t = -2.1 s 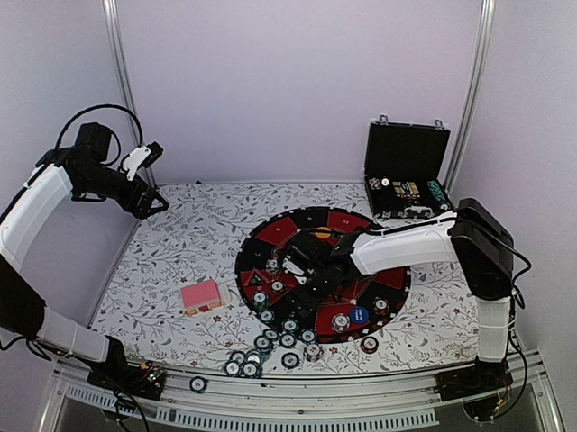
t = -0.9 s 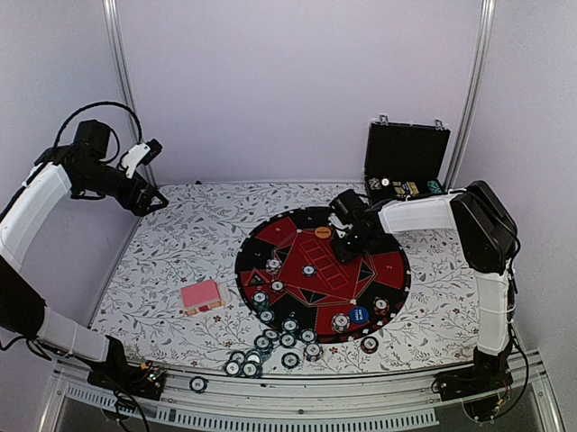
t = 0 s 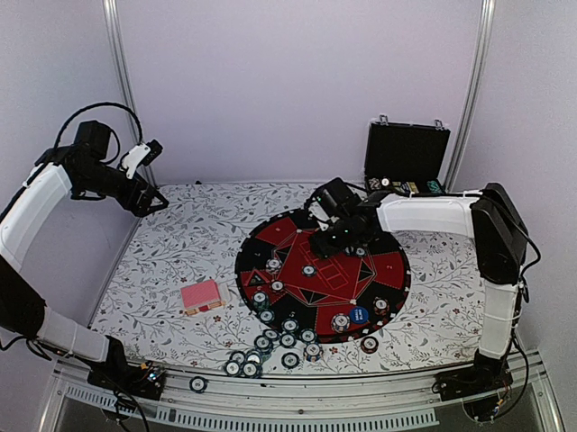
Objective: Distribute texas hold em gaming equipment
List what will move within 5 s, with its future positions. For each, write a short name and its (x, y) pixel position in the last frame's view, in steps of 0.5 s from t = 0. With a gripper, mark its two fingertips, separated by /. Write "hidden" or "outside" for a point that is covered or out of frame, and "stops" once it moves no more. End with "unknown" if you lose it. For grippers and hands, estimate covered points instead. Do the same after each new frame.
blue and white poker chip: (308, 270) hidden hidden hidden hidden (352, 245) hidden (352, 245) stops
robot's right gripper: (312, 252)/(330, 241) (300, 280)/(315, 270) (307, 278)/(320, 268) (307, 270)/(320, 262) (342, 249)/(351, 245) (346, 246)/(363, 238) (288, 283)/(309, 265) (270, 343)/(286, 317) (270, 354)/(281, 324) (267, 356)/(276, 326) (266, 351)/(274, 326)

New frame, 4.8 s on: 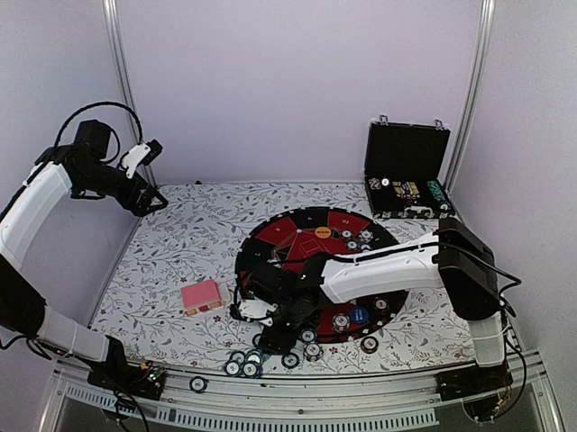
green and white poker chip: (261, 341) hidden (246, 331) (236, 323) (231, 318) stops
green and white poker chip: hidden (290, 325) (290, 325) (290, 325) (290, 325) (290, 325) (290, 325) (290, 325) (290, 326) (305, 329) (314, 330)
green and white poker chip: (307, 336) (307, 336) (307, 336) (307, 336) (307, 336) (307, 336) (307, 336) (307, 336) (307, 336) (320, 339) (327, 342)
robot's right gripper: (267, 352)/(275, 326) (261, 350)/(268, 326) (251, 345)/(257, 327) (252, 338)/(256, 326) (261, 318)/(265, 309) (267, 316)/(273, 304) (291, 314)/(295, 307) (299, 310)/(305, 300) (278, 316)/(285, 305) (301, 330)/(306, 321) (299, 315)/(305, 307)

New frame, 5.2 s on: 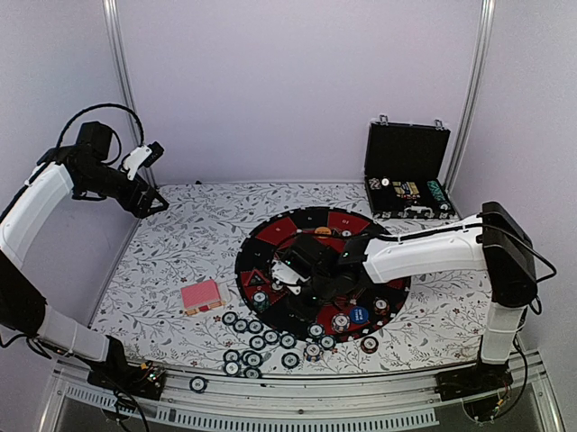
robot's left gripper: (148, 189)/(167, 206) (148, 189)/(167, 206) (150, 193)/(169, 211) (183, 242)/(197, 262) (190, 273)/(204, 296) (193, 280)/(203, 307) (195, 285)/(205, 311) (197, 287)/(204, 309) (198, 283)/(205, 308) (199, 287)/(205, 310) (200, 287)/(205, 305)
robot's right gripper: (291, 310)/(297, 301) (302, 314)/(307, 308) (303, 305)/(310, 296) (283, 287)/(301, 271) (286, 263)/(307, 250) (288, 265)/(309, 252) (290, 267)/(311, 254) (292, 268)/(311, 256) (292, 268)/(311, 257) (293, 268)/(311, 257) (296, 272)/(312, 261)

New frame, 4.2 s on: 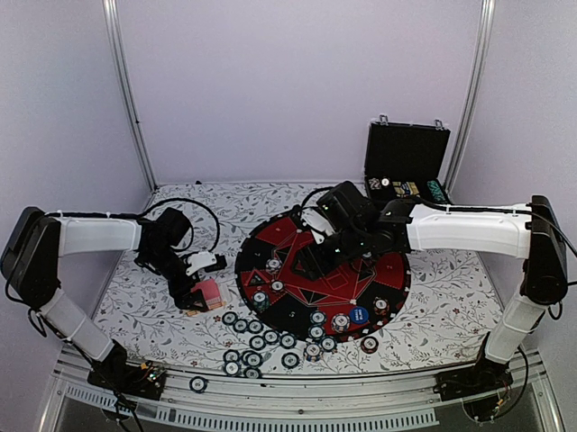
red-backed card deck: (200, 293) (200, 294) (201, 294) (201, 294) (200, 293) (205, 276) (216, 251) (226, 254) (231, 256) (235, 258) (236, 259)
robot's left gripper: (198, 283)/(206, 309) (199, 288)/(205, 308) (201, 286)/(206, 308) (201, 289)/(206, 307) (199, 288)/(204, 306) (201, 271)/(205, 290) (215, 243)/(218, 264) (224, 248)/(226, 269) (229, 248)/(230, 269) (235, 249)/(235, 271) (237, 242)/(238, 273)
robot's right gripper: (292, 269)/(311, 257) (294, 269)/(311, 258) (296, 272)/(312, 262) (296, 272)/(312, 262) (295, 272)/(311, 262) (290, 272)/(307, 264) (266, 253)/(281, 255) (250, 252)/(262, 262) (239, 243)/(247, 255) (239, 245)/(244, 254) (240, 248)/(241, 251)

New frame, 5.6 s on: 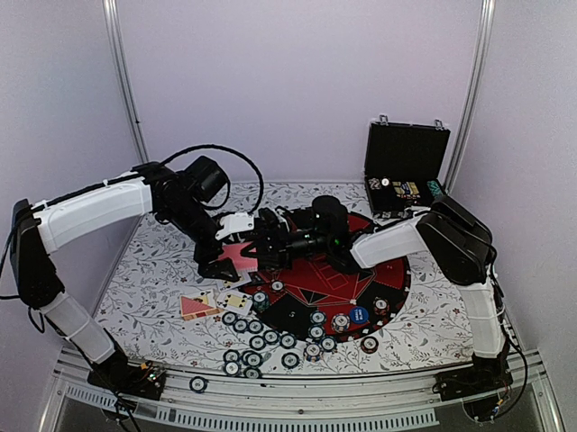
red-suit face card: hidden hidden hidden hidden hidden hidden hidden hidden (282, 289) (287, 294) (290, 298)
robot's right gripper: (244, 253)/(245, 257) (244, 251)/(244, 254) (243, 247)/(245, 258) (238, 246)/(243, 258) (241, 247)/(245, 256) (248, 248)/(252, 256) (251, 247)/(257, 259) (249, 247)/(252, 254) (253, 252)/(254, 255) (257, 250)/(260, 256) (254, 249)/(256, 251)

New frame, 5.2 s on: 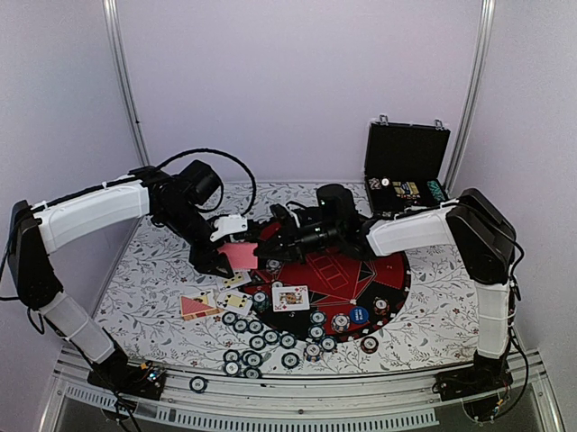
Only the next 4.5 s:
red-suit face card: (290, 298) (290, 298) (290, 298) (290, 298) (290, 298) (290, 298) (290, 299) (289, 300) (287, 300) (289, 280)
red-backed playing card: (239, 257) (262, 251) (295, 231) (288, 235) (280, 240) stops
robot's left gripper: (230, 254)/(231, 275) (230, 254)/(231, 275) (228, 256)/(228, 276) (226, 257)/(227, 278) (226, 257)/(227, 278) (225, 259)/(226, 279) (224, 260)/(225, 280) stops
robot's right gripper: (257, 253)/(257, 253) (268, 251)/(269, 251) (312, 226)/(312, 227) (301, 225)/(301, 225) (289, 230)/(294, 236) (302, 236)/(316, 244) (305, 273)/(318, 277) (300, 287)/(308, 290) (300, 289)/(302, 290) (302, 271)/(302, 271)

